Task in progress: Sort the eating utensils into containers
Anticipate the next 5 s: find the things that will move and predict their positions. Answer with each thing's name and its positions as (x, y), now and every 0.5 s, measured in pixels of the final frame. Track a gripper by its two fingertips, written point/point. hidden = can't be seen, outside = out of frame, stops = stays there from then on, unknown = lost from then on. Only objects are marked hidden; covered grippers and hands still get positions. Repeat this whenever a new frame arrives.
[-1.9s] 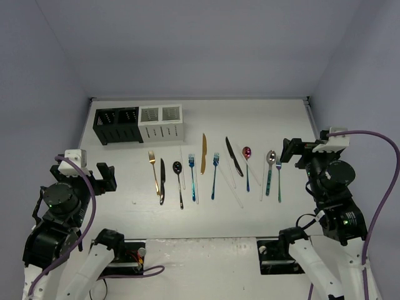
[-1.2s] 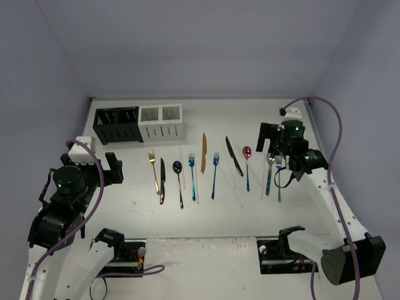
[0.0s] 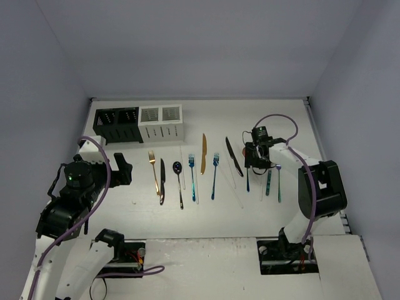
white chopstick: (248, 165) (248, 165) (253, 164) (223, 143) (194, 145) (181, 142) (156, 133) (107, 102) hidden hidden (97, 109)
robot's left gripper: (106, 166)/(131, 165) (107, 166)/(132, 165) (108, 166)/(133, 165) (125, 150)/(147, 148) (163, 129)/(180, 127) (174, 128)/(176, 128) (157, 124)/(159, 124) (96, 89)/(99, 88) (87, 82)/(89, 81) (92, 104)/(97, 101) (78, 102)/(96, 93)
robot's right gripper: (248, 167)/(259, 168) (251, 171)/(258, 171) (252, 170)/(254, 170) (225, 152)/(227, 151) (193, 156)/(194, 154) (185, 156)/(187, 155) (178, 161)/(196, 146) (203, 163)/(224, 151) (212, 176)/(232, 163) (221, 178)/(241, 171) (223, 190)/(239, 187)

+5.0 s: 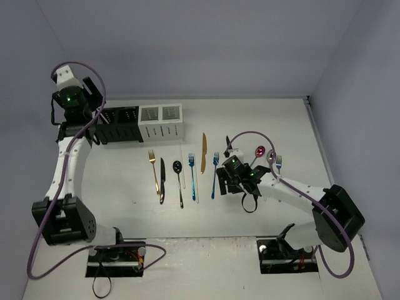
white chopstick: (231, 187) (231, 187) (224, 190) (205, 168) (200, 161) (184, 146) (125, 109) (91, 95) (95, 105) hidden (96, 109)
robot's left gripper: (78, 102)/(96, 93) (120, 141)/(138, 136) (149, 155)/(167, 154) (176, 156)/(194, 158) (193, 152)/(199, 152) (191, 142)/(193, 142) (110, 101)/(112, 100) (85, 88)/(87, 87) (89, 99)/(94, 96) (81, 104)/(97, 94) (135, 150)/(154, 148)
robot's right gripper: (223, 190)/(239, 187) (227, 193)/(235, 192) (224, 195)/(225, 195) (206, 177)/(208, 176) (202, 170)/(204, 169) (198, 169)/(213, 162) (213, 166)/(231, 160) (216, 172)/(234, 165) (220, 171)/(238, 166) (223, 173)/(239, 172) (229, 177)/(239, 176)

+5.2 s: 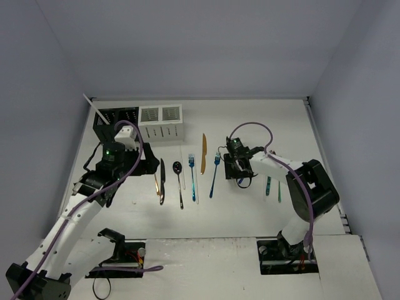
white chopstick: (229, 166) (228, 166) (208, 142) (205, 143) (198, 140) (154, 122) (92, 100) (94, 108) stops
robot's left gripper: (138, 162)/(157, 161) (142, 163)/(162, 162) (168, 142)/(189, 142) (189, 133)/(206, 132) (204, 129)/(206, 129) (150, 109)/(152, 109) (81, 90)/(82, 88) (86, 101)/(90, 98) (83, 96)/(101, 84) (136, 126)/(156, 124) (134, 147)/(155, 146)
robot's right gripper: (229, 178)/(237, 177) (229, 175)/(231, 174) (212, 156)/(214, 155) (208, 157)/(210, 156) (203, 158)/(211, 154) (210, 159)/(232, 151) (224, 155)/(247, 152) (230, 159)/(253, 158) (244, 164)/(263, 168) (256, 168)/(271, 174) (255, 174)/(267, 177)

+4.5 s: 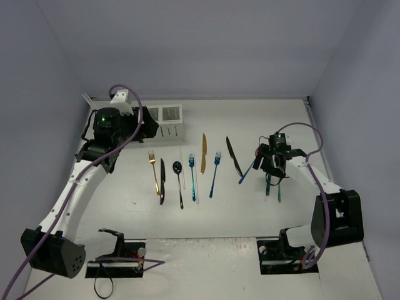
white chopstick: (265, 178) (263, 178) (262, 178) (258, 173) (231, 155) (215, 149) (207, 149) (175, 133) (121, 106) (95, 98) (95, 104)
robot's left gripper: (136, 126)/(156, 124) (134, 147)/(155, 146) (135, 150)/(155, 150) (149, 150)/(169, 152) (186, 144)/(205, 149) (204, 139)/(222, 143) (211, 138)/(214, 139) (190, 124)/(192, 124) (103, 81)/(105, 80) (91, 85)/(92, 84) (85, 103)/(97, 97)
robot's right gripper: (256, 168)/(271, 174) (255, 174)/(267, 177) (258, 177)/(263, 178) (259, 175)/(261, 176) (230, 154)/(232, 154) (211, 156)/(213, 156) (205, 156)/(207, 155) (198, 159)/(213, 152) (202, 166)/(217, 159) (202, 173)/(217, 167) (202, 175)/(217, 170)

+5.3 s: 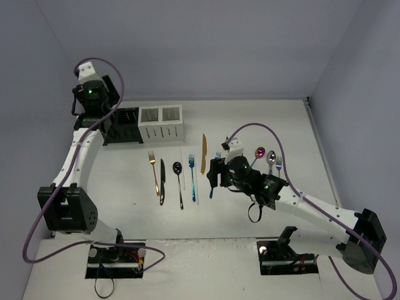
white chopstick: (182, 167) (182, 167) (182, 167) (182, 167) (182, 167) (182, 167) (182, 167) (182, 167) (188, 168) (188, 150) (126, 97)
robot's left gripper: (96, 99)/(113, 92) (168, 143)/(182, 143) (179, 153)/(186, 154) (178, 154)/(184, 154) (180, 153)/(185, 153) (173, 132)/(182, 131) (173, 153)/(181, 153) (176, 158)/(183, 158) (184, 160)/(187, 160) (188, 150)/(190, 150) (136, 92)/(138, 91)
robot's right gripper: (208, 174)/(224, 169) (229, 166)/(246, 165) (232, 168)/(249, 168) (232, 169)/(249, 169) (232, 170)/(249, 169) stops

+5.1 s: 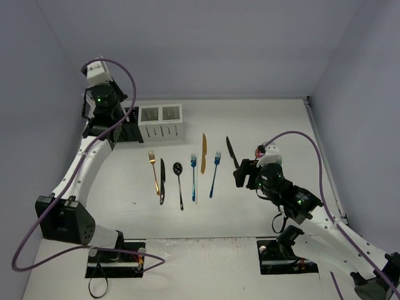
white chopstick: (111, 85) (98, 86) (99, 96) (99, 107) stops
robot's left gripper: (113, 84)/(115, 83) (98, 84)/(100, 83) (96, 90)/(98, 89) (92, 100)/(98, 97) (135, 111)/(152, 107) (192, 166)/(202, 168) (198, 175)/(206, 176) (194, 174)/(201, 175) (192, 169)/(199, 170) (190, 172)/(197, 172) (194, 171)/(196, 171)

